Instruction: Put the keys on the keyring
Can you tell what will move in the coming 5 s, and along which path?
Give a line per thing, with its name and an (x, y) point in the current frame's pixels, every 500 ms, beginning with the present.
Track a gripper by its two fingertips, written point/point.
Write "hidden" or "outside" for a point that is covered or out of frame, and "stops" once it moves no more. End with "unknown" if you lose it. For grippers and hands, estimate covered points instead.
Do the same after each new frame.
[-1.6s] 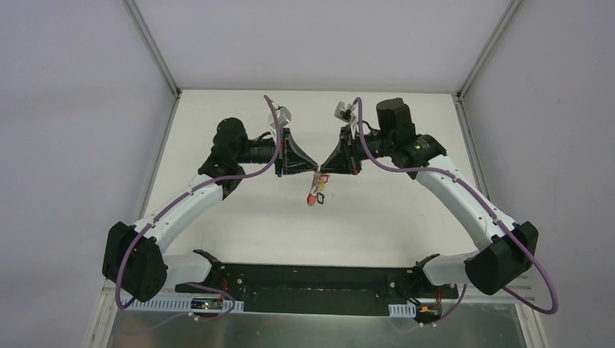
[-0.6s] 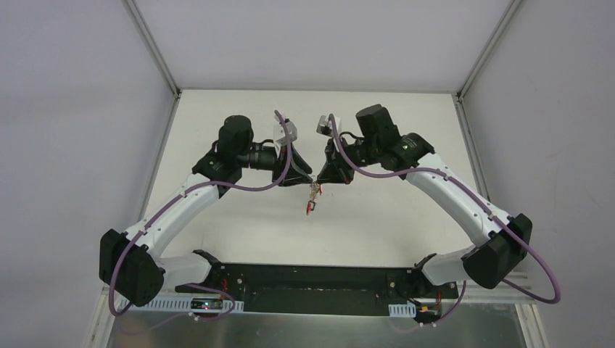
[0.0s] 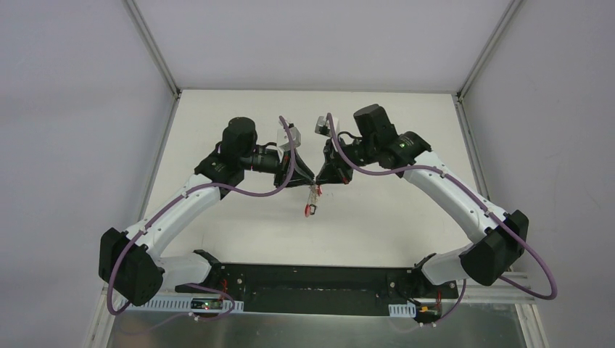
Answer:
metal keyring holder with red handle: (310, 200) (310, 200) (310, 201) (311, 201) (312, 201) (316, 198) (322, 191) (316, 189) (314, 189) (318, 190) (321, 190)
key with black tag: (313, 207) (313, 205) (313, 204) (313, 203) (311, 204) (311, 202) (315, 198) (312, 193) (309, 189) (325, 192) (330, 194)
key with yellow tag: (315, 197) (315, 196) (314, 196) (314, 195) (315, 197) (320, 194) (326, 186) stops
key with red tag: (318, 189) (318, 191) (319, 192) (319, 193) (320, 193) (323, 188) (327, 180) stops
robot's left gripper: (315, 176)/(316, 181) (315, 175)/(315, 184) (316, 175)/(316, 181) (316, 177)/(316, 181) (316, 181)/(316, 181) (320, 175)/(320, 176) (322, 168)/(322, 169) stops
robot's right gripper: (316, 181)/(316, 181) (317, 184)/(317, 184) (317, 185)/(317, 185) (317, 185)/(317, 185) (317, 185)/(317, 185) (322, 180)/(322, 178) (328, 177)/(328, 174) (328, 177)/(329, 177) (325, 179)/(325, 179) (324, 183)/(324, 179) (332, 171)/(333, 166)

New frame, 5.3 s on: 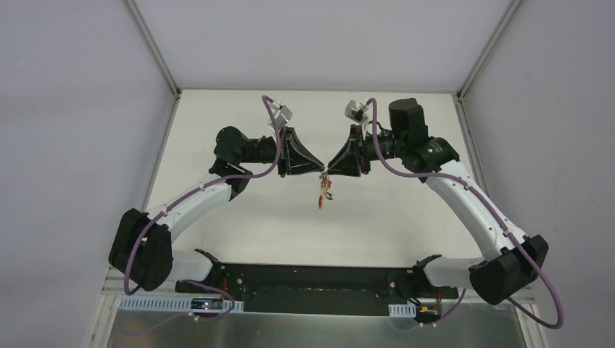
metal keyring holder with red handle: (322, 190) (322, 190) (319, 190) (321, 193) (317, 198) (317, 201) (314, 202) (315, 202) (317, 198) (320, 195) (322, 192)
key with black tag: (328, 194) (313, 193) (318, 194) (325, 195) (316, 201) (318, 205) (316, 203) (314, 202) (317, 201) (321, 197) (324, 194)
key with yellow tag: (325, 187) (329, 187) (323, 187) (326, 189) (320, 194) (320, 199) (319, 200) (320, 200) (322, 196) (324, 192) (327, 189)
key with red tag: (328, 182) (329, 181) (326, 183) (328, 184) (324, 190) (323, 194) (322, 195) (323, 194) (326, 190) (328, 186) (331, 182)
robot's left gripper: (324, 165)/(324, 166) (324, 166)/(324, 167) (323, 165)/(323, 166) (322, 168)/(322, 171) (319, 170)/(319, 177) (321, 176)/(321, 182) (320, 180)/(320, 184) (319, 182)/(319, 183) (323, 175)/(323, 175) (325, 168)/(325, 169) (327, 167)/(327, 168)
robot's right gripper: (327, 171)/(328, 167) (326, 171)/(326, 169) (324, 171)/(324, 171) (326, 175)/(326, 175) (322, 180)/(322, 180) (321, 184)/(321, 184) (319, 185)/(319, 185) (319, 185)/(319, 185) (329, 174)/(330, 170) stops

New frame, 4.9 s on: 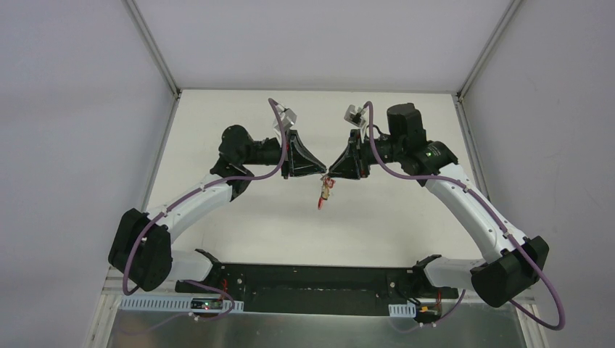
metal keyring holder with red handle: (322, 192) (322, 190) (322, 192) (322, 192) (320, 197) (318, 201) (317, 203) (315, 205) (315, 202) (317, 199) (319, 196)
key with black tag: (325, 194) (322, 190) (324, 194) (324, 195) (322, 199) stops
key with yellow tag: (327, 189) (329, 189) (327, 189) (328, 189) (325, 194) (322, 197) (322, 199) (320, 201) (321, 200) (322, 197) (323, 194)
key with red tag: (331, 182) (332, 181) (332, 183) (332, 184) (328, 190) (326, 195) (325, 198) (323, 199) (324, 196) (326, 192) (328, 189)
robot's left gripper: (326, 167)/(326, 168) (327, 167)/(327, 167) (327, 167)/(327, 167) (327, 167)/(327, 167) (321, 173)/(322, 179) (317, 177)/(318, 187) (318, 175)/(318, 184) (319, 178)/(319, 185) (320, 180)/(320, 183) (322, 179)/(322, 179) (324, 174)/(324, 174)
robot's right gripper: (328, 173)/(329, 171) (327, 172)/(328, 170) (327, 174)/(328, 173) (328, 174)/(328, 174) (324, 183)/(324, 183) (323, 185)/(323, 185) (322, 188)/(322, 188) (321, 188)/(321, 188) (321, 189)/(321, 189) (322, 185)/(323, 184) (327, 182)/(328, 179)

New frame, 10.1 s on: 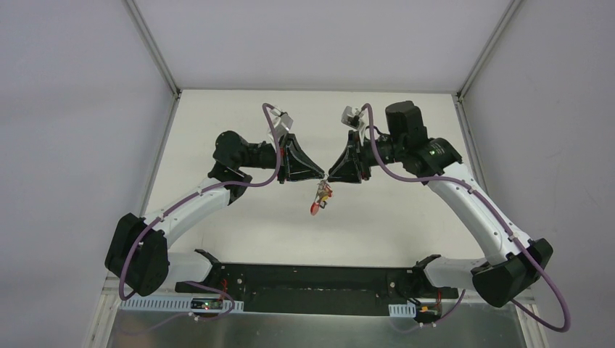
robot's right gripper: (328, 179)/(328, 174) (325, 180)/(326, 177) (326, 179)/(326, 179) (325, 188)/(325, 188) (321, 188)/(321, 188) (321, 188)/(321, 188) (320, 187)/(320, 187) (320, 186)/(320, 186) (323, 187)/(324, 182) stops

